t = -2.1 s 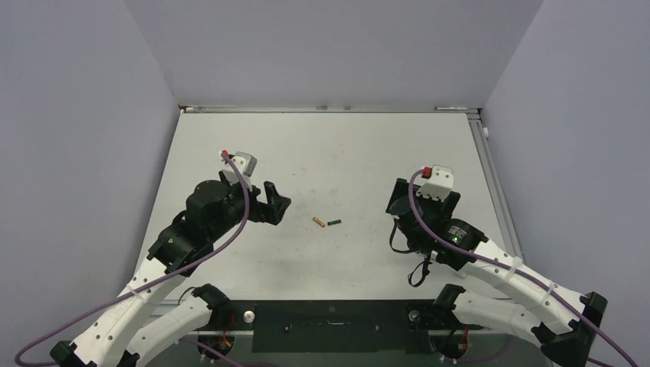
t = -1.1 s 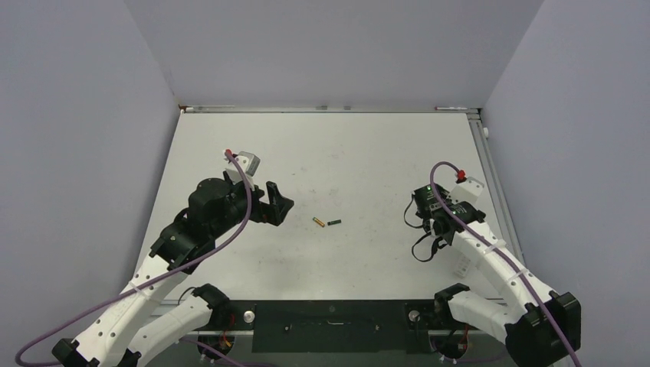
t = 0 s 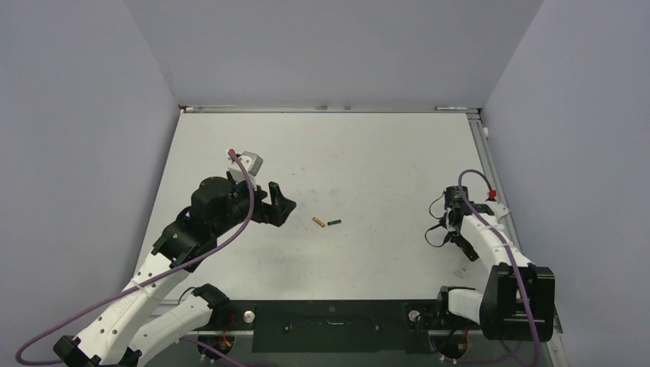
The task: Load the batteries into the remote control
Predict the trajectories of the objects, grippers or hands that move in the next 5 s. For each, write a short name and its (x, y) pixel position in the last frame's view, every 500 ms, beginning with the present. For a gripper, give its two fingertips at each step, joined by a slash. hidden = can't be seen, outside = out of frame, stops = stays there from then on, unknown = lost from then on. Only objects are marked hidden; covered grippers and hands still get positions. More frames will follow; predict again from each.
white remote control: (471, 255) (471, 255) (466, 253) (464, 250) (460, 246) (446, 240) (427, 225) (405, 218) (374, 223) (344, 240) (332, 248)
robot's left gripper: (268, 193)/(294, 202) (269, 194)/(295, 203) (269, 194)/(295, 203) (269, 194)/(295, 203) (269, 194)/(295, 203) (270, 194)/(296, 203) (272, 195)/(297, 204) (276, 197)/(301, 205) (291, 210)/(312, 213) (298, 235)/(317, 234) (300, 249)/(316, 246)
robot's right gripper: (454, 232)/(473, 256) (456, 237)/(473, 261) (453, 236)/(468, 258) (454, 237)/(465, 253) (454, 238)/(460, 245) (436, 234)/(443, 240) (421, 217)/(428, 223) (400, 215)/(407, 218) (366, 224)/(373, 222) (340, 244)/(346, 236) (330, 252)/(334, 242)

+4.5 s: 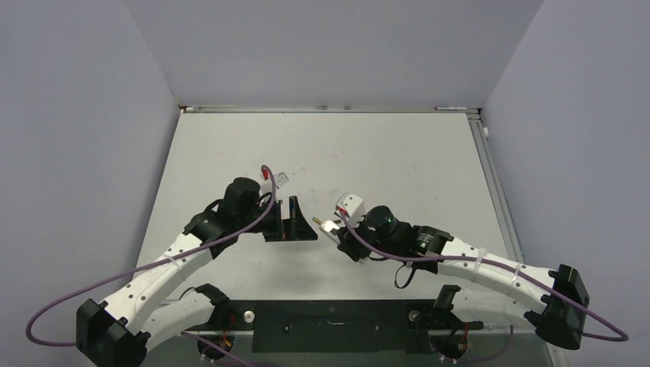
white remote control: (342, 241) (331, 248) (321, 252) (320, 252) (318, 252) (319, 252) (319, 251) (320, 251) (321, 251) (327, 247) (328, 240)
robot's left gripper: (298, 237)/(317, 236) (301, 250)/(316, 247) (306, 251)/(315, 248) (309, 253)/(312, 252) (310, 254)/(312, 254) (307, 251)/(308, 249) (307, 252)/(308, 251) (307, 251)/(308, 249) (307, 252)/(308, 250) (305, 252)/(308, 243) (300, 248)/(307, 241)
robot's right gripper: (339, 245)/(345, 237) (329, 252)/(333, 243) (322, 262)/(325, 251) (320, 262)/(324, 251) (319, 266)/(323, 252) (320, 269)/(327, 248) (323, 261)/(331, 243) (326, 258)/(332, 244) (331, 252)/(333, 246) (335, 249)/(337, 244) (338, 243)/(341, 238)

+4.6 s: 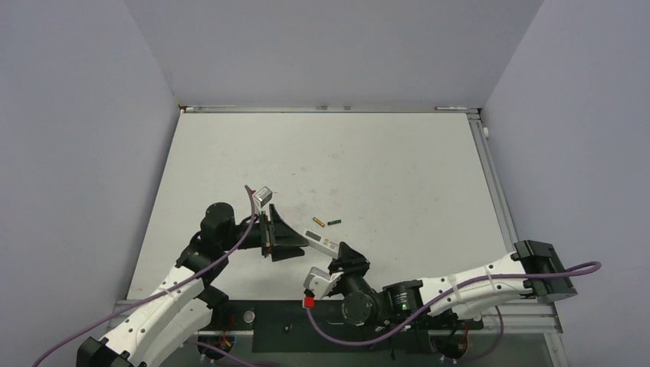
white remote control: (328, 246) (329, 237) (329, 230) (328, 228) (316, 239) (311, 240) stops
white battery cover: hidden hidden hidden (341, 239) (328, 246) (323, 247) (319, 248) (318, 248) (320, 248) (326, 247) (325, 241)
robot's left gripper: (305, 251)/(308, 243) (299, 247)/(306, 242) (298, 243)/(306, 243) (299, 242)/(308, 243) (304, 241)/(309, 242) (306, 242)/(307, 244) (306, 242)/(307, 244) (306, 244)/(307, 244) (305, 240)/(306, 241) stops
robot's right gripper: (336, 249)/(339, 244) (338, 241)/(341, 236) (334, 238)/(338, 233) (331, 240)/(332, 236) (323, 253)/(323, 250) (320, 256)/(320, 254) (314, 258)/(313, 256) (313, 257)/(313, 256) (315, 253)/(316, 247) (326, 245)/(330, 240) (331, 237)/(334, 234)

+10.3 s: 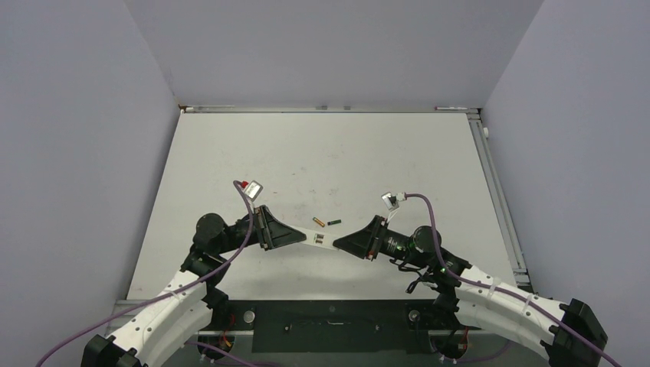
white battery cover: (334, 241) (335, 243) (338, 243) hidden hidden hidden hidden (397, 204) (394, 203) stops
robot's right gripper: (334, 242)/(335, 241) (336, 244)/(337, 244) (338, 245)/(339, 244) (341, 243)/(341, 242) (348, 226)/(348, 226) (364, 212)/(364, 211) (383, 201)/(384, 202) (390, 202)/(390, 202) (389, 199)/(390, 200) (390, 199)/(392, 201) (394, 197)/(400, 201)

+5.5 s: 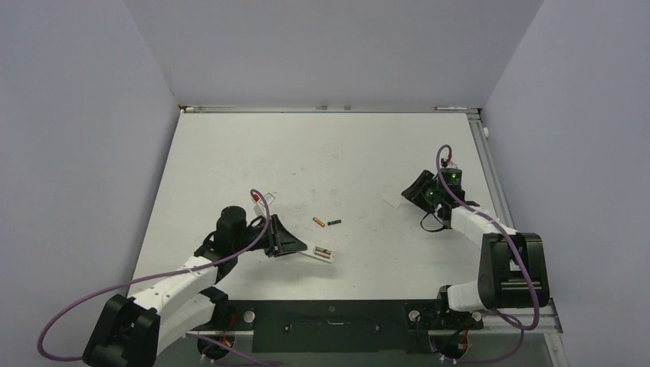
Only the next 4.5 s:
robot's left gripper: (305, 247)/(306, 247) (306, 253)/(307, 251) (308, 253)/(310, 252) (316, 250)/(318, 248) (311, 254)/(319, 248) (303, 257)/(312, 252) (295, 261)/(305, 256) (290, 262)/(300, 258) (285, 251)/(297, 248) (278, 241)/(292, 240)
robot's right gripper: (404, 194)/(411, 199) (393, 193)/(401, 196) (369, 208)/(377, 207) (361, 226)/(369, 224) (358, 233)/(366, 230) (355, 237)/(363, 235) (352, 239)/(360, 236) (345, 231)/(353, 228) (333, 226)/(341, 221) (323, 223)/(330, 219)

